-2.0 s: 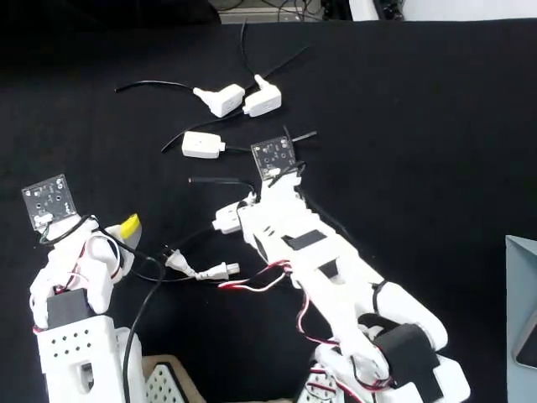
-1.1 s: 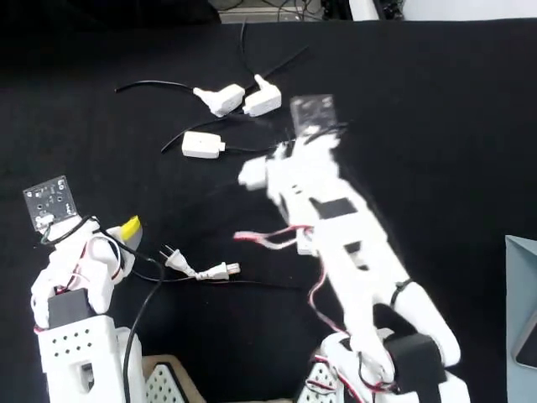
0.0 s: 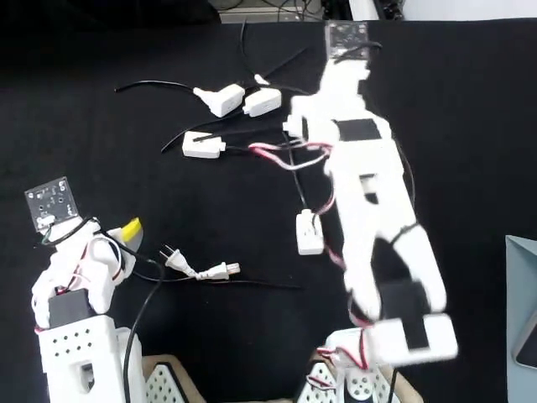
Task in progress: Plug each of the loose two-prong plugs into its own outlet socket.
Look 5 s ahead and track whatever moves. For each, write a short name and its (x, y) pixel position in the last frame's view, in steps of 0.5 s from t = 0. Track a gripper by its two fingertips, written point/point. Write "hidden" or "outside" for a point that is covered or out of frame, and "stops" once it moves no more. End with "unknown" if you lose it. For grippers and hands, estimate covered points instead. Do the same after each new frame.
white two-prong plug: (218, 272) (218, 272) (218, 272) (218, 272) (218, 272) (218, 272) hidden hidden (204, 207) (206, 226) (227, 223)
left gripper: (138, 218)/(104, 231) (138, 218)/(104, 231) (116, 214)/(82, 230) (116, 214)/(82, 230) (116, 214)/(82, 230) (116, 214)/(82, 230) (116, 214)/(82, 230) (116, 210)/(82, 226) (153, 194)/(107, 203) (196, 198)/(139, 197) (211, 206)/(155, 200)
right gripper: (302, 136)/(319, 116) (229, 233)/(249, 215) (211, 275)/(223, 255) (210, 277)/(221, 258) (210, 278)/(219, 260) (210, 280)/(217, 263) (208, 277)/(215, 264) (213, 244)/(221, 234) (201, 214)/(211, 206) (203, 234)/(214, 225) (224, 231)/(232, 218)

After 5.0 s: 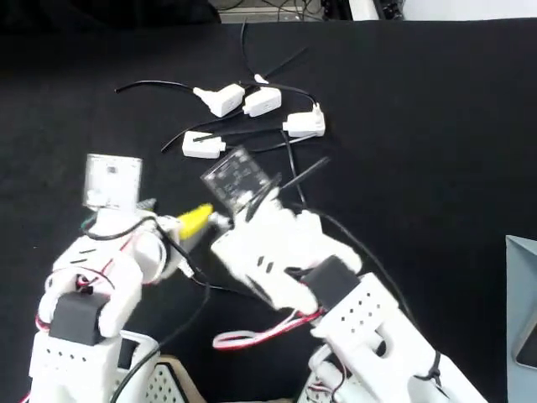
white socket with plug inserted: (305, 124) (305, 124) (305, 124) (305, 124) (305, 124) (305, 124) (302, 113) (298, 99) (296, 94) stops
white socket with black cord: (202, 145) (202, 145) (202, 145) (203, 146) (214, 149) (216, 150) (221, 146) (226, 140) (224, 158) (215, 194) (202, 219)
white two-prong plug: (227, 223) (265, 187) (274, 182) (275, 181) (275, 181) (275, 181) (275, 181) (275, 183) (275, 183) (274, 184) (271, 185)
left gripper: (211, 206)/(155, 200) (199, 183)/(159, 174) (205, 166)/(183, 142) (208, 171)/(194, 136) (206, 170)/(202, 138) (211, 164)/(208, 139) (219, 158)/(213, 135) (227, 153)/(219, 131) (227, 170)/(218, 148) (216, 205)/(207, 184) (205, 231)/(193, 210)
right gripper: (224, 231)/(232, 218) (259, 193)/(272, 182) (267, 188)/(280, 177) (268, 187)/(281, 176) (268, 187)/(281, 176) (268, 187)/(281, 176) (268, 188)/(281, 177) (268, 189)/(281, 178) stops

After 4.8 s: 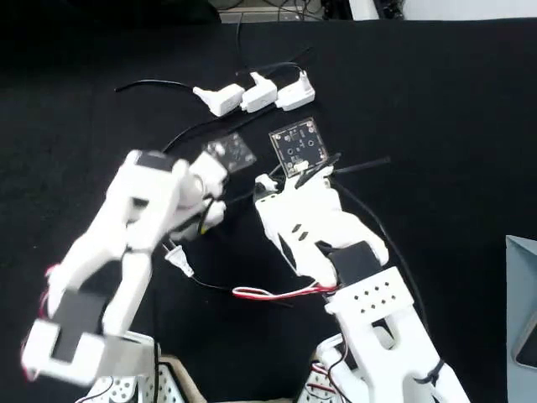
white socket with black cord: (206, 218) (195, 219) (184, 220) (172, 201) (167, 191) (167, 191) (180, 198) (192, 205) (205, 212) stops
white two-prong plug: (271, 185) (271, 186) (270, 187) (270, 187) (270, 187) (270, 187) (254, 193) (237, 198) (221, 204) hidden hidden
left gripper: (206, 231)/(196, 210) (203, 230)/(188, 210) (200, 229)/(180, 209) (185, 206)/(168, 189) (178, 196)/(163, 180) (177, 199)/(164, 181) (164, 202)/(143, 191) (151, 204)/(123, 201) (138, 207)/(103, 211) (135, 215)/(101, 220) (131, 222)/(99, 228)
right gripper: (265, 191)/(278, 181) (265, 192)/(277, 181) (264, 193)/(277, 182) (264, 193)/(277, 182) (264, 193)/(277, 182) (264, 193)/(277, 182) (248, 199)/(260, 188) (232, 205)/(243, 194) (216, 211)/(227, 201) (207, 214)/(217, 204) (198, 217)/(208, 207)

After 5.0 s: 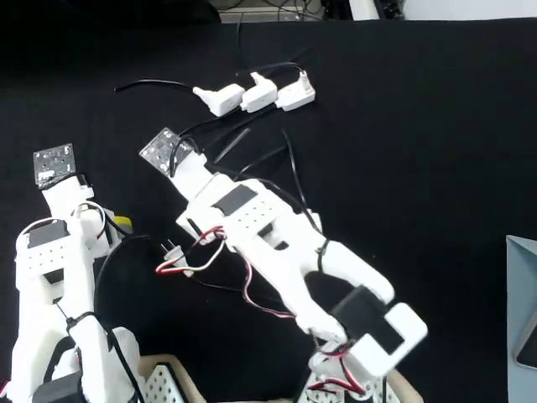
white socket with black cord: (203, 213) (201, 215) (216, 170) (215, 149) stops
white socket with black cord: (310, 233) (310, 233) (308, 233) (306, 233) (306, 233) (306, 233) (301, 223) (289, 198) (276, 173) (254, 191) (247, 196)
right gripper: (198, 217)/(208, 207) (196, 217)/(206, 207) (210, 174)/(220, 164) (207, 153)/(218, 144) (240, 179)/(257, 170) (272, 205)/(296, 197) (287, 215)/(314, 206) (277, 199)/(302, 189) (267, 184)/(289, 172) (245, 203)/(262, 186) (203, 244)/(219, 224)

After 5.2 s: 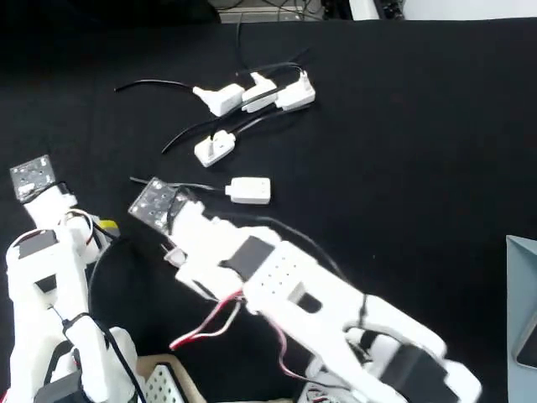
white two-prong plug: (178, 259) hidden hidden hidden hidden hidden hidden hidden (364, 201) (364, 202) (349, 199)
right gripper: (181, 264)/(198, 243) (175, 266)/(186, 255) (219, 226)/(231, 217) (270, 199)/(283, 193) (308, 194)/(322, 190) (311, 193)/(324, 187) (313, 192)/(327, 185) (333, 193)/(349, 185) (356, 195)/(376, 186) (352, 194)/(377, 189) (342, 200)/(357, 196)

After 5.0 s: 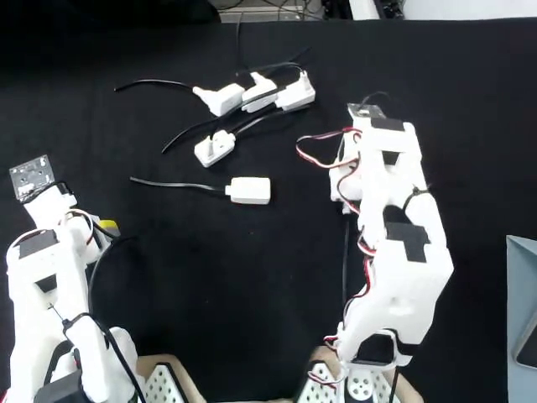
white two-prong plug: (349, 199) (326, 185) hidden hidden hidden hidden hidden hidden hidden hidden hidden
right gripper: (342, 200)/(357, 196) (321, 181)/(335, 186) (329, 185)/(342, 196) (326, 191)/(345, 196) (326, 198)/(345, 191) (339, 204)/(347, 184) (341, 209)/(344, 192) (338, 208)/(340, 193) (337, 200)/(342, 186) (348, 191)/(355, 178) (362, 187)/(370, 175)

